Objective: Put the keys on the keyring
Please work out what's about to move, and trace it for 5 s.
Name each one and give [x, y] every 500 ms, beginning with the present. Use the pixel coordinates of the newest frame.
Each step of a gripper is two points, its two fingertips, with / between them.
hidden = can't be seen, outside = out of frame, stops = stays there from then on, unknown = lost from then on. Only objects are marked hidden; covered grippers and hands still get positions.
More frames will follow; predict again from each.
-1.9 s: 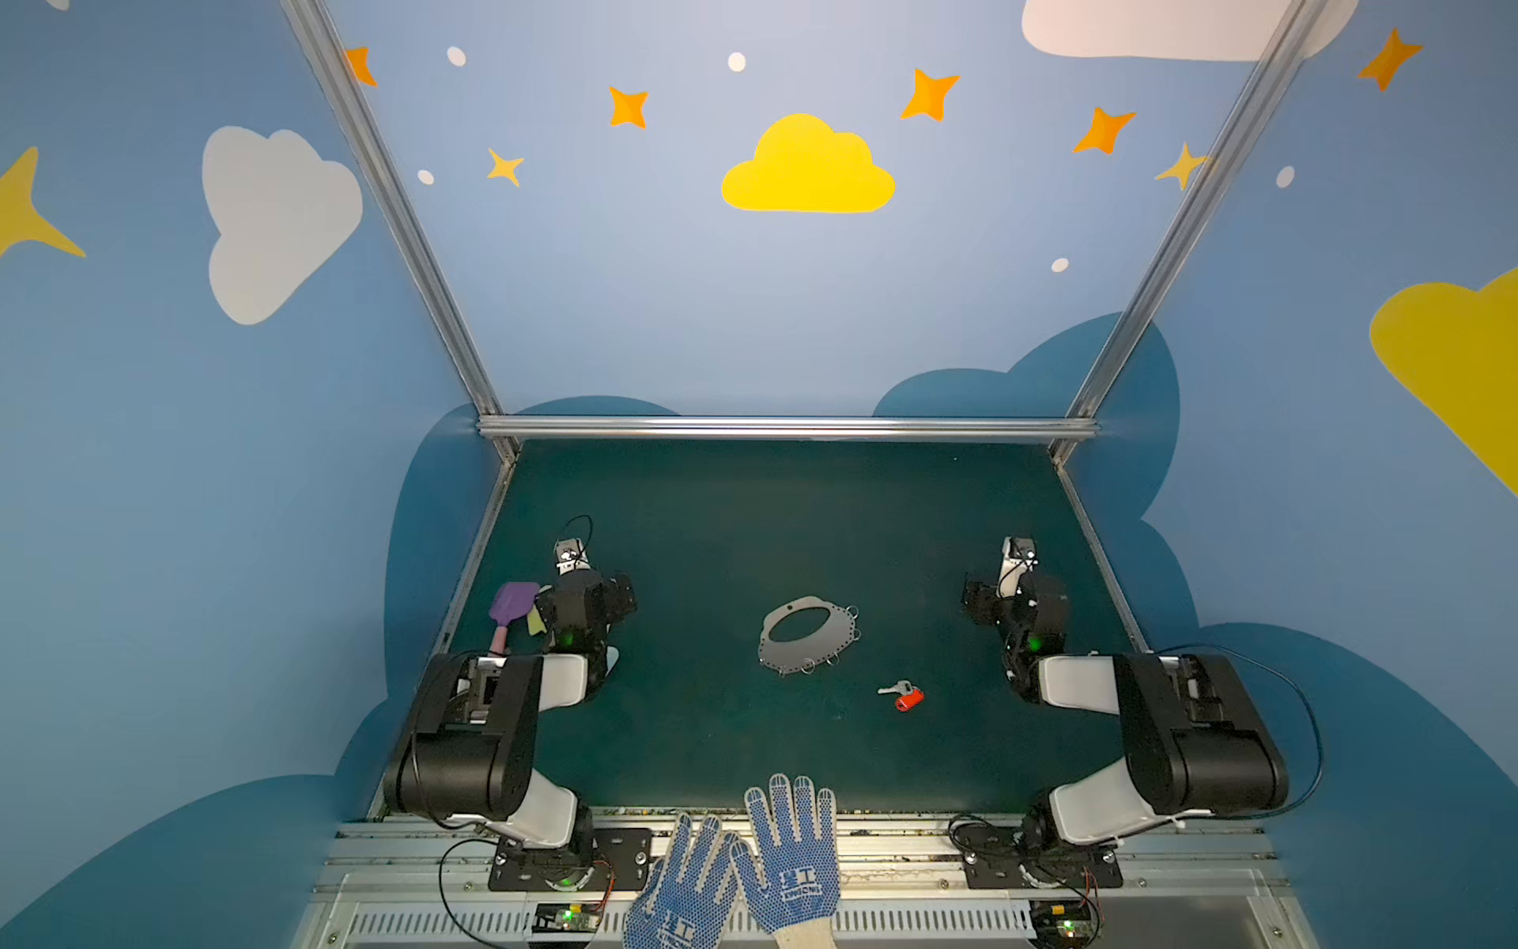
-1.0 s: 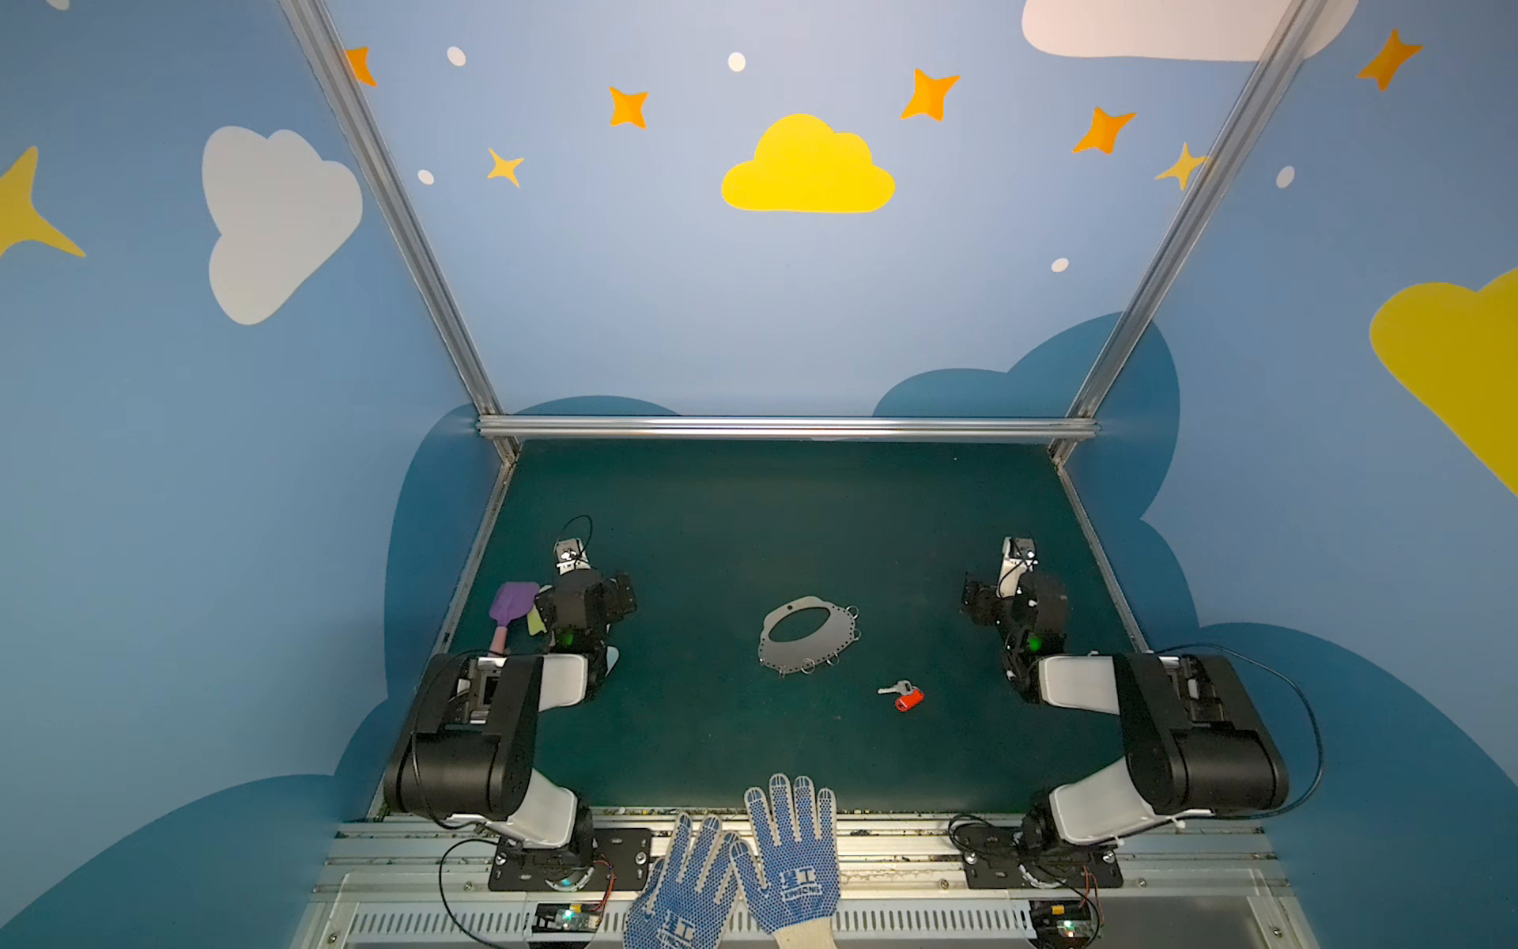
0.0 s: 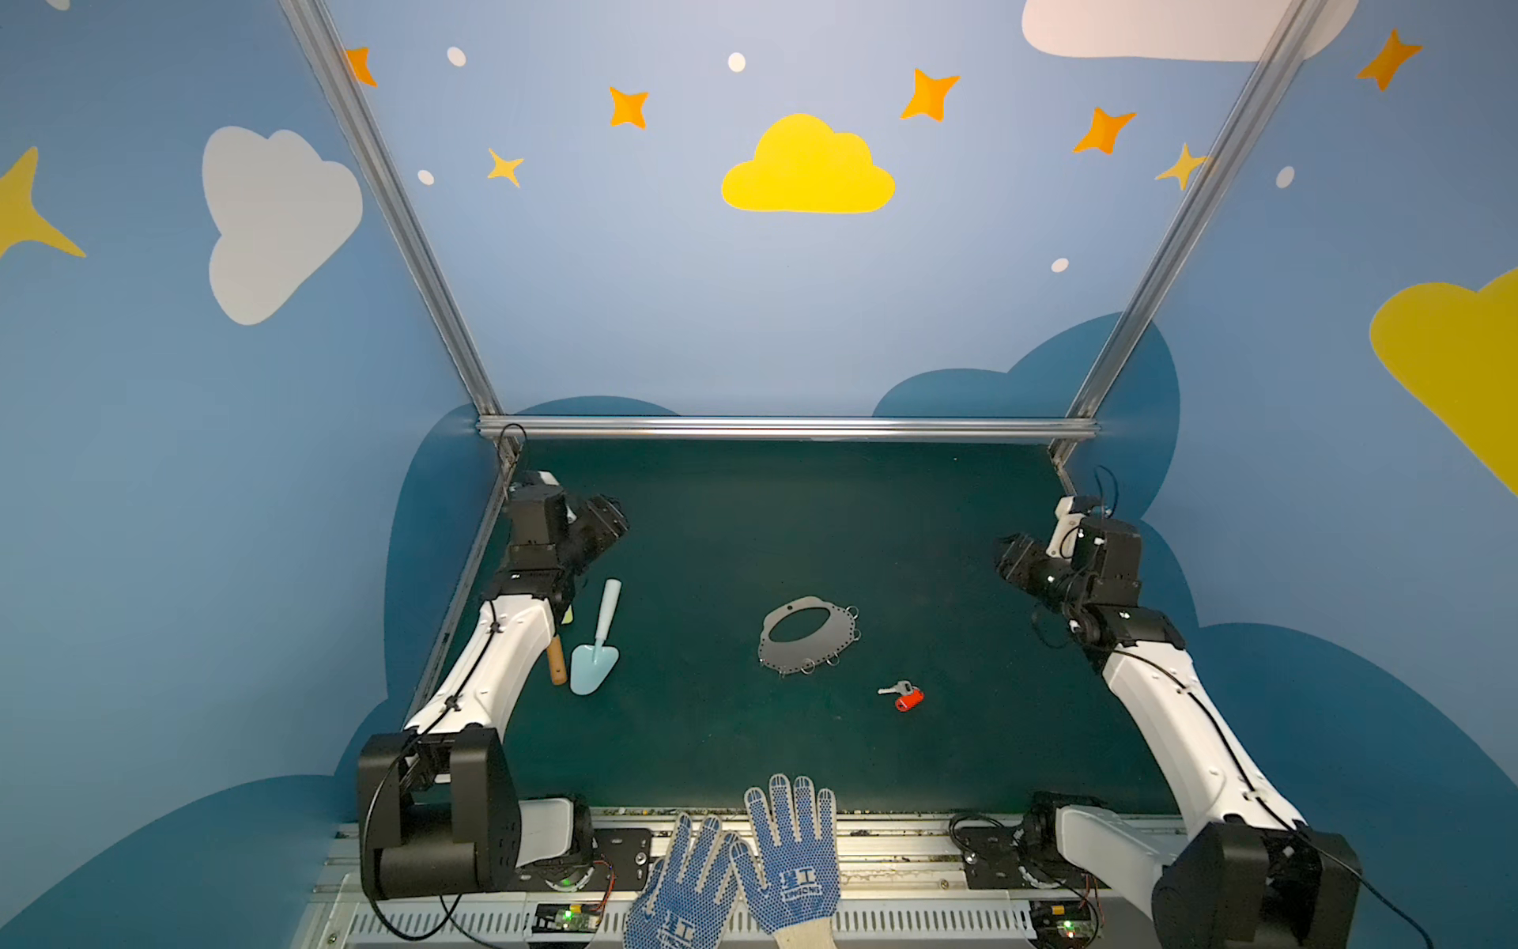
key with red tag: [904, 695] [904, 695] [902, 686] [901, 681] [904, 681] [901, 681] [871, 642] [847, 614] [839, 601] [843, 594] [847, 589]
left gripper: [624, 517]/[617, 531] [751, 606]/[741, 620] [779, 614]/[769, 629] [789, 610]/[780, 624] [799, 614]/[789, 626] [802, 614]/[792, 626] [803, 582]/[799, 591] [812, 565]/[810, 571] [824, 568]/[822, 572] [835, 577]/[835, 582] [838, 581]/[838, 586]
right gripper: [999, 553]/[1003, 569] [927, 662]/[937, 678] [909, 676]/[919, 690] [900, 656]/[909, 666] [906, 664]/[911, 669] [904, 662]/[908, 667] [875, 625]/[876, 629] [851, 595]/[851, 600] [843, 579]/[843, 584] stops

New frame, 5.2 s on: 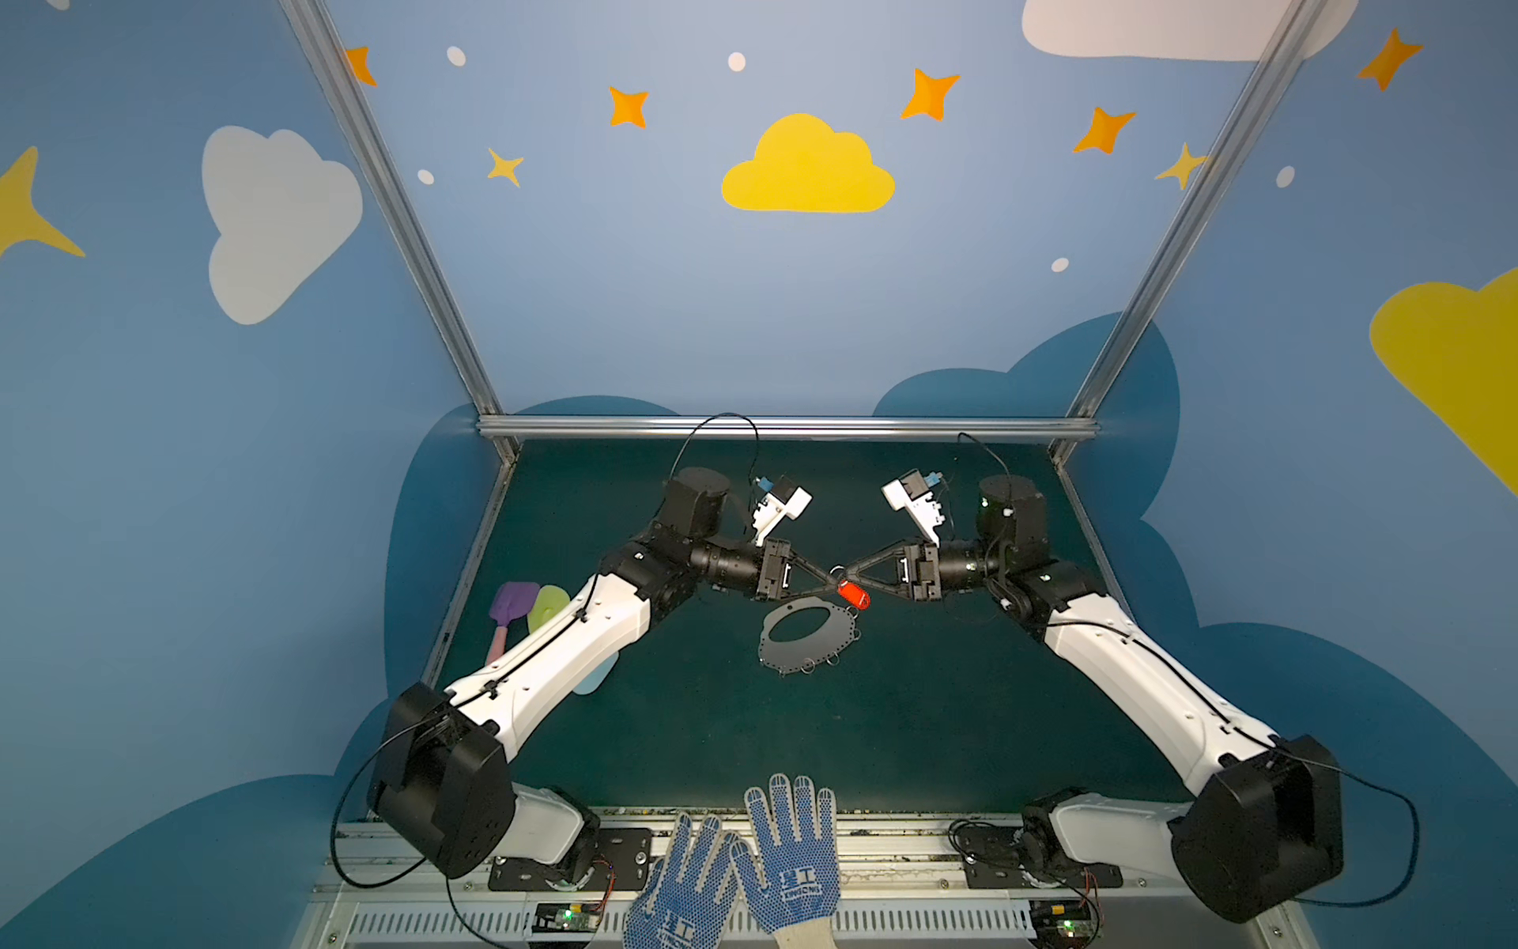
left gripper: [837, 581]/[837, 586] [835, 574]/[835, 579] [835, 574]/[835, 579] [837, 575]/[837, 580] [840, 577]/[840, 582] [828, 560]/[828, 566] [826, 550]/[826, 555] [834, 555]/[834, 560] stops

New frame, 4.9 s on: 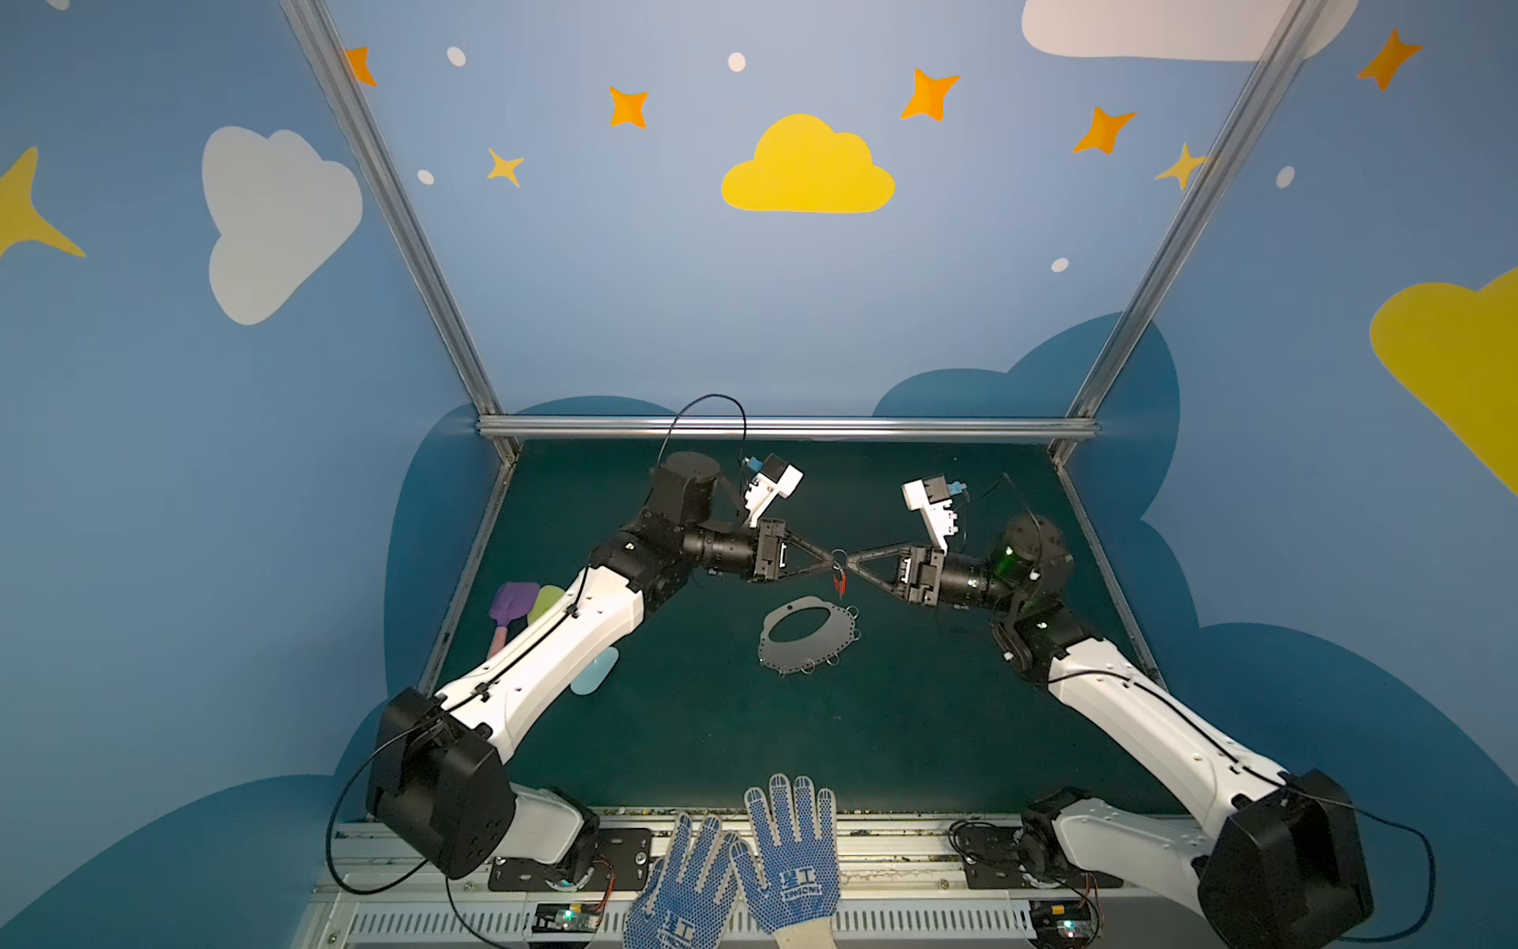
key with red tag: [840, 574] [840, 572] [835, 569] [835, 575] [825, 588] [823, 605] [823, 607] [825, 605] [832, 590] [830, 557] [830, 553]
left gripper: [837, 558]/[837, 562] [837, 558]/[837, 562] [832, 553]/[832, 560] [819, 545]/[819, 550] [821, 558]/[821, 562] [828, 577]/[828, 581] [828, 579]/[828, 584] [830, 579]/[830, 584] [834, 568]/[832, 572] [832, 538]/[832, 543] [828, 527]/[828, 531]
right gripper: [844, 558]/[844, 562] [844, 555]/[844, 560] [844, 555]/[844, 560] [844, 561]/[844, 566] [835, 577]/[835, 581] [832, 586]/[832, 591] [832, 591]/[832, 595] [832, 589]/[832, 594] [840, 571]/[840, 576] [847, 548]/[847, 553] [837, 536]/[837, 541]

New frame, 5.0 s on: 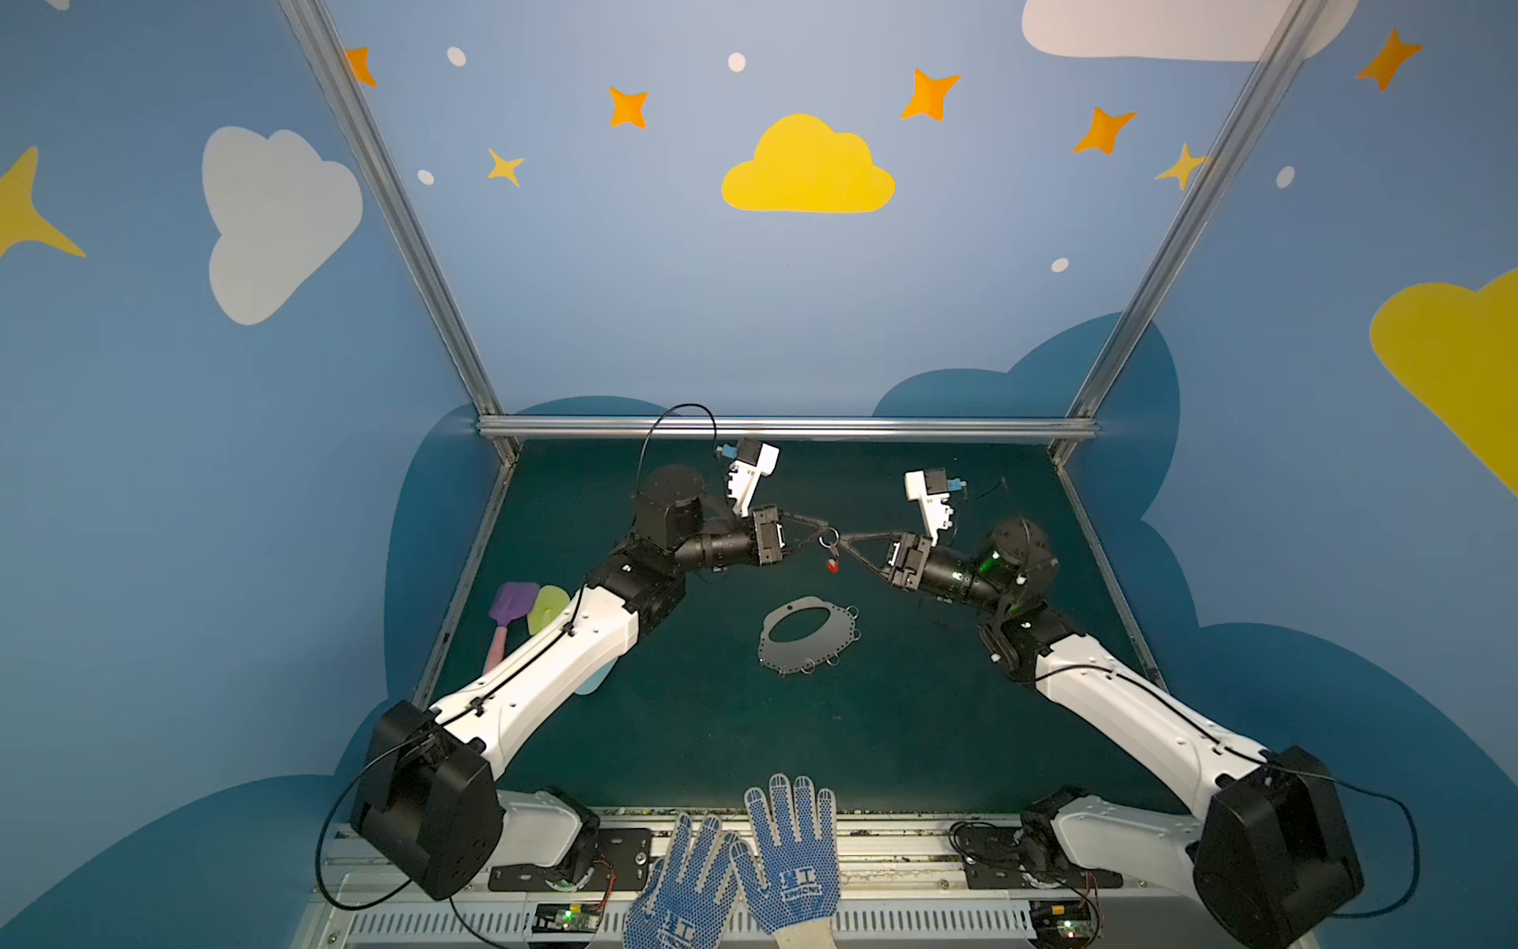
key with red tag: [830, 553] [832, 553] [831, 549] [832, 558] [846, 573] [861, 590] [874, 609] [873, 617] [875, 619] [872, 622] [885, 621]
left gripper: [828, 527]/[828, 531] [828, 525]/[828, 530] [828, 524]/[828, 529] [809, 521]/[810, 526] [791, 546]/[792, 552] [789, 594]/[785, 602] [792, 648]/[781, 657] [788, 652]/[776, 661] [776, 630]/[763, 637] [786, 645]/[773, 654] [795, 660]/[783, 670]
right gripper: [837, 536]/[837, 541] [835, 534]/[835, 539] [833, 532]/[833, 537] [838, 540]/[838, 545] [852, 555]/[852, 560] [867, 575]/[867, 579] [881, 595]/[881, 600] [882, 600]/[882, 605] stops

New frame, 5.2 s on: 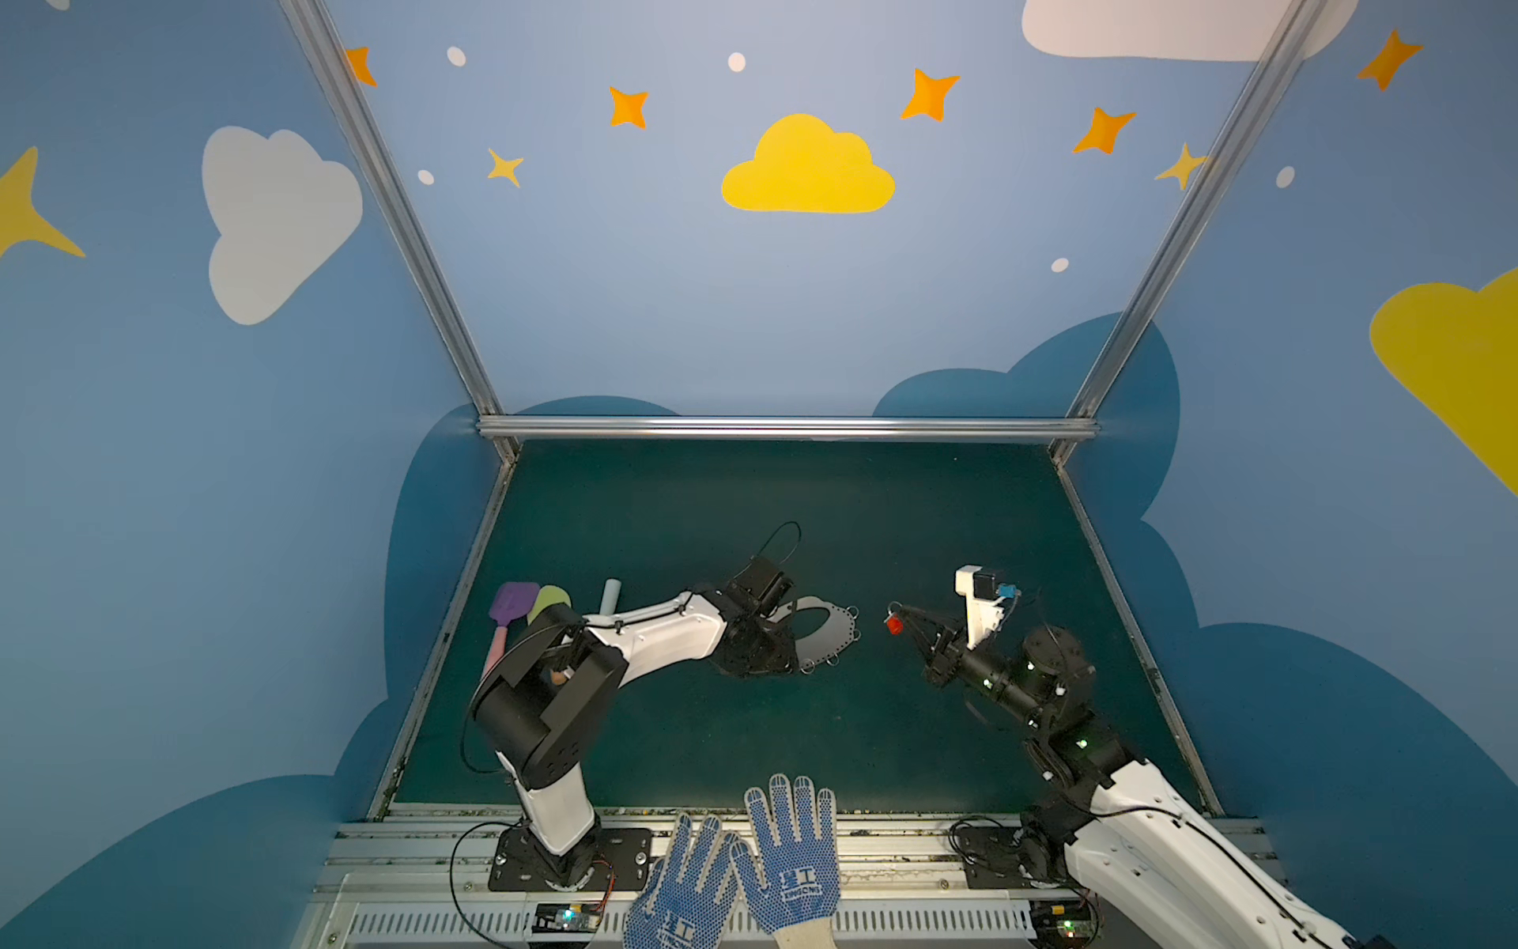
grey metal keyring plate: [809, 636] [809, 636] [809, 636] [809, 636] [809, 636] [808, 633] [799, 608] stops
left gripper: [797, 662]/[785, 671] [798, 647]/[789, 657] [790, 647]/[779, 659] [773, 635]/[761, 646] [759, 620]/[745, 629] [771, 647]/[760, 656] [756, 606]/[749, 612] stops

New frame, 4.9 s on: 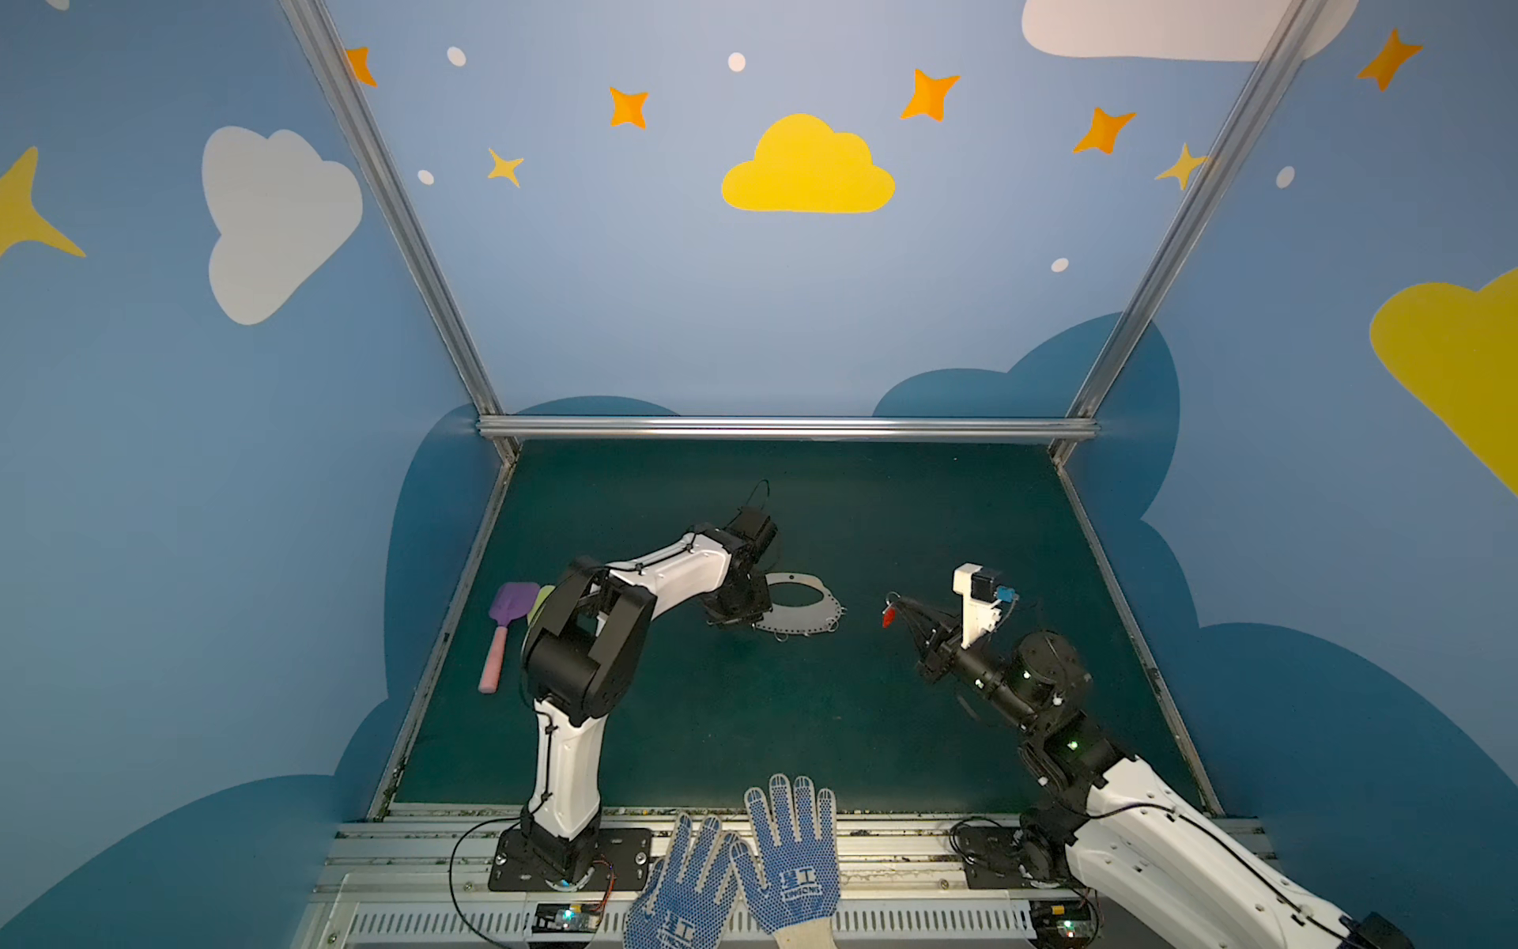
key with red tag: [889, 612] [883, 617] [872, 623] [843, 638] [815, 635] [789, 632] stops
right gripper: [892, 593]/[889, 598] [888, 599]/[886, 604] [877, 606]/[874, 611] [848, 621]/[845, 626] [818, 620]/[816, 625] [790, 619]/[788, 623] stops

